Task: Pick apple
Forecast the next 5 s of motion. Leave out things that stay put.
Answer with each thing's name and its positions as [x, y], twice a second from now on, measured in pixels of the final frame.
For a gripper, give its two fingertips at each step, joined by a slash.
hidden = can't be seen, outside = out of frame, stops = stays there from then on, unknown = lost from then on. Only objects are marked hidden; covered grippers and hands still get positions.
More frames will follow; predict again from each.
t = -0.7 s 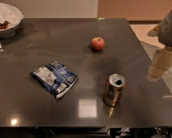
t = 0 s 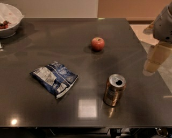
red apple: [98, 44] [98, 44] [98, 44] [98, 44] [98, 44] [98, 44] [98, 44] [98, 44] [99, 44] [98, 41] [98, 36]
robot gripper: [147, 74]/[144, 32] [135, 66]/[133, 31] [123, 58]/[122, 31] [111, 53]/[112, 31] [102, 53]/[103, 34] [98, 54]/[98, 37] [96, 53]/[97, 38] [96, 51]/[97, 40] [96, 50]/[96, 41] [97, 48]/[97, 38] [98, 43]/[98, 33]

